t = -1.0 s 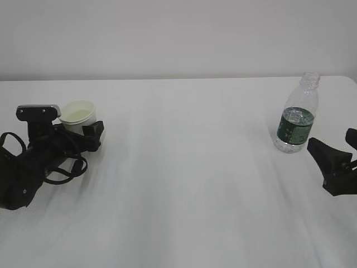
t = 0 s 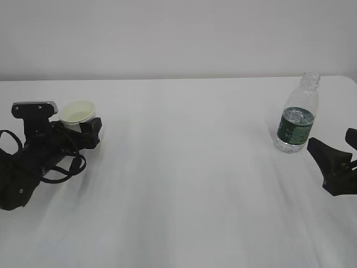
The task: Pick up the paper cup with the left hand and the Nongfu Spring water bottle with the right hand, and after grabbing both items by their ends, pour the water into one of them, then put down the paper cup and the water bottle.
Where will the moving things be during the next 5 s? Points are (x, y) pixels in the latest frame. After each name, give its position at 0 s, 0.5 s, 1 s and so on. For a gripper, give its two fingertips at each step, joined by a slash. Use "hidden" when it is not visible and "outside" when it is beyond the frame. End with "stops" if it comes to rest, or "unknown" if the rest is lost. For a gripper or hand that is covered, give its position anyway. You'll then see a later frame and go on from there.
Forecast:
robot's left gripper: (75, 122)/(101, 121) (74, 128)/(100, 128) (61, 132)/(89, 132) (49, 106)/(76, 105) (38, 58)/(67, 60) (21, 62)/(50, 61) (12, 76)/(41, 75) outside/(22, 75) outside outside outside
robot's right gripper: (310, 143)/(343, 134) (310, 143)/(343, 134) (303, 143)/(335, 131) (308, 115)/(343, 100) (324, 62)/outside (343, 71)/outside outside outside outside outside outside

